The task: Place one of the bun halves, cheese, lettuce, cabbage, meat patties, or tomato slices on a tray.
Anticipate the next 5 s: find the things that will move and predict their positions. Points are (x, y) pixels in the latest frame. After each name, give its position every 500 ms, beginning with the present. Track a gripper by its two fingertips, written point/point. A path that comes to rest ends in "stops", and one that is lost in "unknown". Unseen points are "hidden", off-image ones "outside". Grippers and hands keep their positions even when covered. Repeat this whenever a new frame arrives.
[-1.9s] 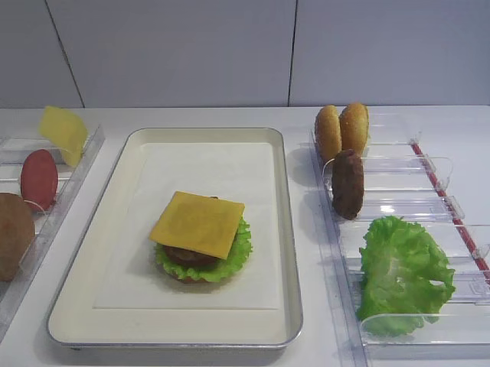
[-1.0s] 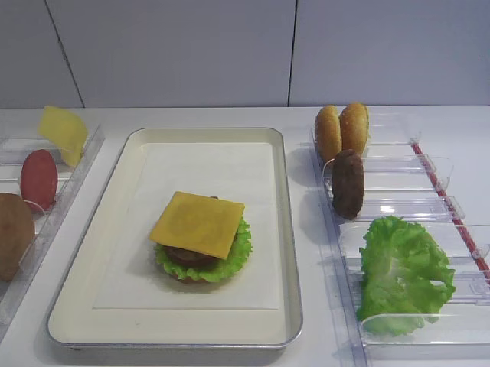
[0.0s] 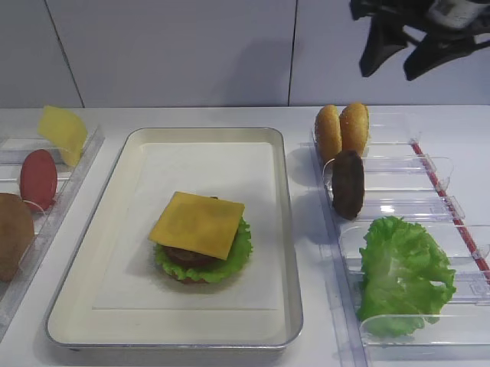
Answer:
sesame top bun half: (328, 135) (328, 135) (328, 135) (329, 135) (329, 135) (323, 117) (315, 92) (260, 112) (211, 134) (203, 173) (208, 199)
robot's right gripper: (358, 67)/(391, 71) (319, 103)/(349, 106) (314, 101)/(343, 104) (307, 116)/(334, 119) (311, 123)/(332, 125) (315, 110)/(330, 111) (297, 69)/(312, 72) (250, 82)/(266, 87) (198, 87)/(212, 100) (214, 140)/(223, 154) (214, 168)/(224, 181)

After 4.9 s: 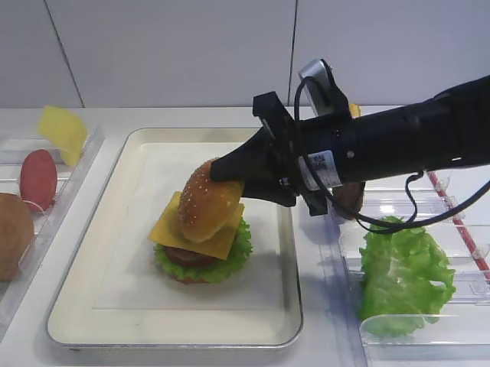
sesame top bun half: (211, 200) (191, 197) (193, 200) (192, 200) (187, 202) (190, 204) (191, 207) (192, 210) (195, 213) (201, 216) (201, 217)
robot's right gripper: (217, 168)/(226, 181) (195, 168)/(205, 180) (199, 174)/(209, 185) (197, 170)/(207, 182) (191, 172)/(200, 184) (197, 173)/(206, 186) (199, 182)/(208, 194) (203, 190)/(212, 202) (211, 194)/(223, 207) (223, 196)/(239, 211) (223, 199)/(243, 219)

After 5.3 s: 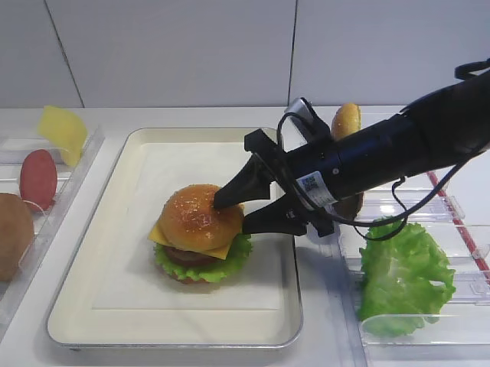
robot's right gripper: (221, 201)/(241, 222) (219, 202)/(239, 224) (221, 209)/(241, 231) (232, 198)/(256, 219) (253, 175)/(282, 194) (387, 173)/(430, 179) outside outside stops

